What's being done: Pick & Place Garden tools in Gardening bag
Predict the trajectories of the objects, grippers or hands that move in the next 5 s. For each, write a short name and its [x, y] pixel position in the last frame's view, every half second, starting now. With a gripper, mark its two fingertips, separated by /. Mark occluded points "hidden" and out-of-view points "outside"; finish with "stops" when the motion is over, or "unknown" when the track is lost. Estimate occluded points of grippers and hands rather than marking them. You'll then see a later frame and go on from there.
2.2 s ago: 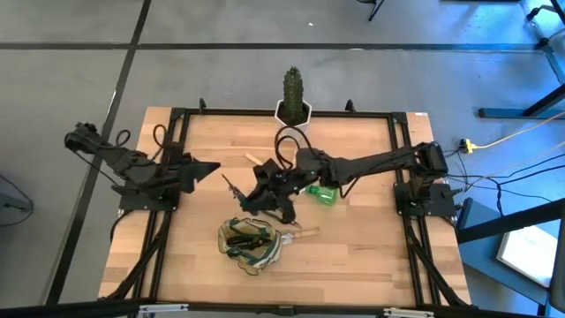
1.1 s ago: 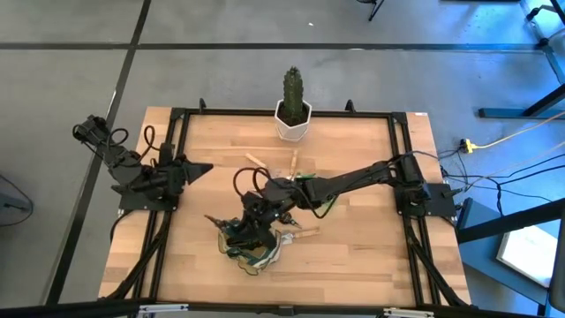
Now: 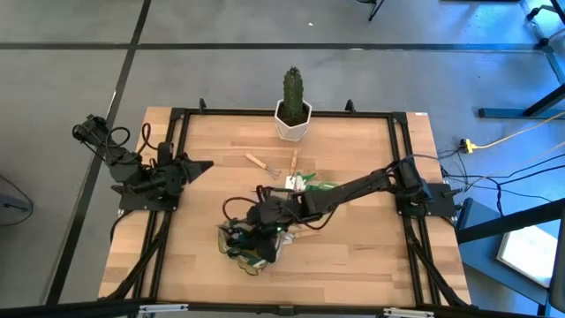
green-handled pruning snips: [234, 234] [242, 237] [249, 238] [256, 238] [263, 238] [267, 239] hidden hidden hidden hidden [275, 242]
green and beige gardening bag: [249, 245] [251, 244] [257, 242] [264, 240] [271, 237] [274, 239] [277, 241] stops
wooden-handled metal trowel: [297, 236] [298, 235] [303, 234] hidden hidden hidden [318, 226] stops
robot's right gripper: [245, 245]/[245, 242] [256, 249]/[256, 246] [267, 247]/[268, 244] [275, 236]/[276, 233] [280, 240]/[280, 237] [283, 245]/[283, 242] [284, 245]/[284, 242] [284, 246]/[284, 242] [280, 247]/[278, 234] [290, 239]/[288, 225] [283, 245]/[281, 230]

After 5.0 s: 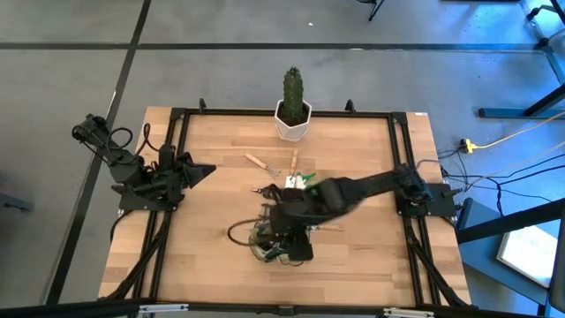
robot's left gripper: [217, 169]/[217, 169] [223, 172]/[223, 173] [234, 165]/[234, 166] [251, 170]/[251, 170] [286, 183]/[286, 183] [302, 186]/[302, 186] [301, 180]/[301, 180] [295, 183]/[295, 183] [269, 193]/[269, 193] [267, 196]/[267, 196] [264, 195]/[265, 195]
robot's right gripper: [284, 243]/[282, 227] [285, 242]/[287, 226] [298, 244]/[298, 228] [323, 238]/[322, 224] [345, 225]/[342, 215] [346, 213]/[347, 207] [343, 208]/[340, 202] [332, 194]/[334, 185] [318, 196]/[319, 183] [311, 194]/[312, 180] [310, 195]/[311, 182]

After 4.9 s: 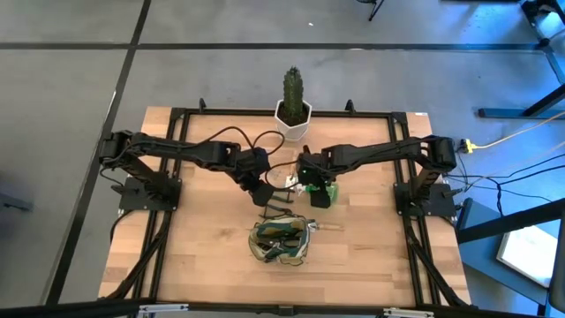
green spray bottle: [318, 190] [318, 190] [318, 190] [320, 188] [325, 187] [325, 186] [315, 180] [315, 191] [312, 210] [304, 224] [298, 224]
robot's left gripper: [265, 195]/[266, 195] [248, 190]/[248, 190] [243, 191]/[243, 191] [245, 190]/[245, 190] [244, 190]/[244, 191] [249, 185]/[249, 185] [251, 172]/[251, 172] [248, 186]/[248, 186] [270, 215]/[273, 216] [272, 208]/[280, 211] [285, 216]/[292, 220]
robot's right gripper: [312, 196]/[312, 182] [310, 196]/[311, 182] [310, 197]/[311, 183] [312, 198]/[313, 184] [314, 198]/[316, 187] [313, 199]/[315, 193] [292, 175]/[294, 169] [298, 201]/[298, 193] [292, 211]/[294, 202] [287, 224]/[289, 215] [282, 225]/[284, 216]

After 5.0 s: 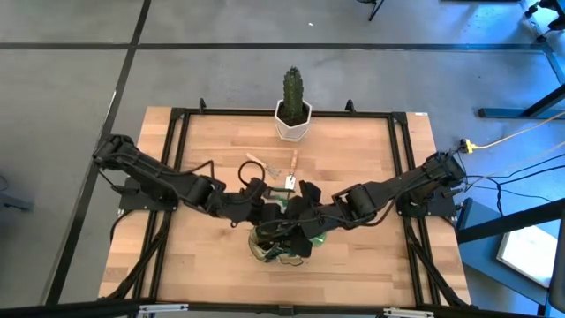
green spray bottle: [298, 223] [299, 225] [291, 230] [283, 234] [276, 237] [269, 240] [270, 241] [269, 244] [270, 245] [275, 244] [277, 244]
robot's left gripper: [284, 216]/[292, 219] [287, 218]/[289, 219] [280, 220]/[281, 221] [267, 221]/[268, 222] [259, 216]/[261, 218] [254, 228]/[256, 230] [262, 232]/[263, 234] [261, 235]/[261, 238] [262, 235]/[263, 238] [262, 238]/[262, 241] [269, 236]/[270, 245]
robot's right gripper: [282, 225]/[284, 216] [283, 228]/[285, 219] [284, 246]/[287, 222] [304, 258]/[302, 230] [313, 260]/[316, 228] [315, 259]/[319, 228] [313, 255]/[317, 224] [312, 250]/[317, 220] [311, 244]/[317, 215] stops

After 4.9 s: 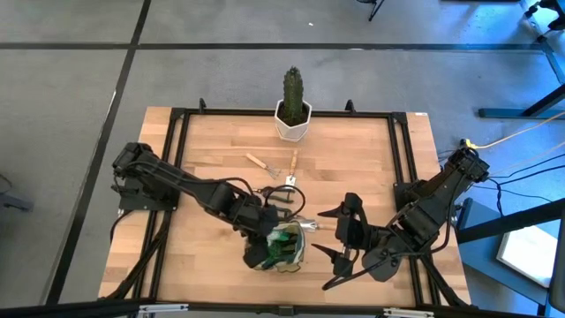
robot's left gripper: [267, 236]/[268, 245] [271, 233]/[273, 241] [286, 222]/[287, 230] [291, 226]/[293, 235] [290, 225]/[292, 234] [286, 233]/[287, 236] [287, 235]/[288, 237] [283, 236]/[284, 238] [282, 240]/[283, 243] [278, 239]/[280, 247] [277, 232]/[282, 247]

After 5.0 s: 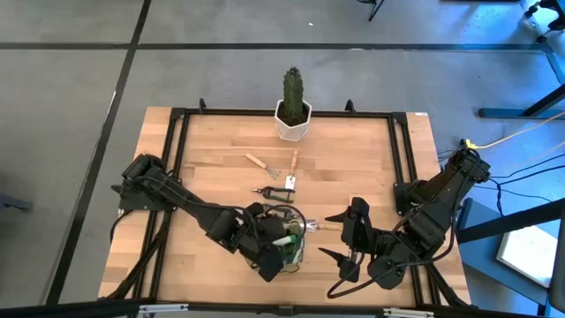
robot's left gripper: [277, 232]/[282, 247] [272, 195]/[282, 211] [268, 184]/[280, 199] [237, 161]/[251, 171] [263, 167]/[266, 174] [262, 170]/[261, 177] [263, 162]/[263, 169] [263, 165]/[263, 171] [262, 169]/[263, 175] stops
robot's right gripper: [319, 248]/[326, 219] [316, 251]/[322, 223] [345, 230]/[329, 214] [342, 202]/[328, 189] [336, 193]/[325, 179] [338, 180]/[326, 169] [330, 162]/[324, 151] [308, 175]/[307, 161] [311, 179]/[320, 161] [315, 179]/[327, 166] [316, 195]/[322, 180]

